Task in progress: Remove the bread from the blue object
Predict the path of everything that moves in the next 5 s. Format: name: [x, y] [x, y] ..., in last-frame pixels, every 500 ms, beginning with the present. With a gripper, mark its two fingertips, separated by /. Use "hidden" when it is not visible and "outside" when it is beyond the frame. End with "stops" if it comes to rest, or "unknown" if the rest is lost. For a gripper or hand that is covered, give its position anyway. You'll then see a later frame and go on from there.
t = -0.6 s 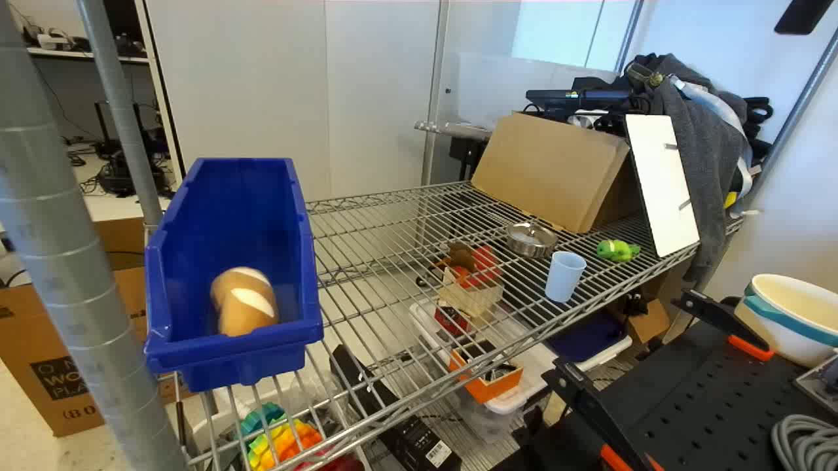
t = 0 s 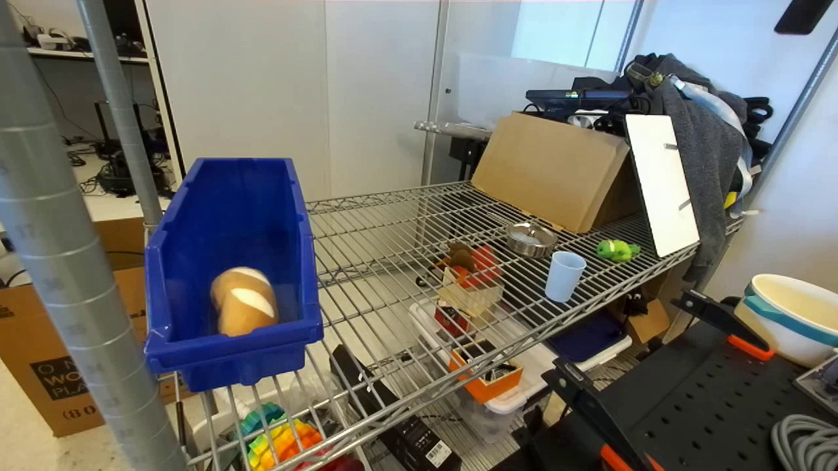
gripper: [793, 31]/outside [726, 50]/[658, 14] [518, 112]/[441, 113] [399, 143]/[320, 166] [315, 176]/[244, 231] [298, 173]/[244, 225] [291, 177]/[236, 226] [292, 185]/[231, 232] [285, 185]/[215, 222] [259, 219]/[199, 265] [261, 240]/[206, 288]

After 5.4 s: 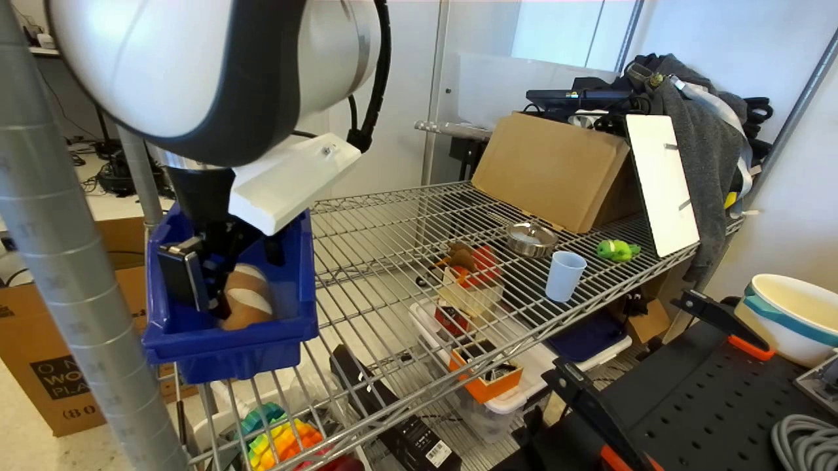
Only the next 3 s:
brown bread loaf: [244, 297] [255, 295] [236, 263] [209, 190] [274, 187] [362, 201] [449, 215]
blue plastic bin: [232, 267] [231, 267] [212, 267] stops
gripper: [275, 260]/[225, 309] [273, 282]/[250, 306] [242, 257]/[236, 262] [217, 188]/[209, 192] [286, 119]/[279, 121] [436, 172]/[432, 174] [464, 211]/[460, 214]

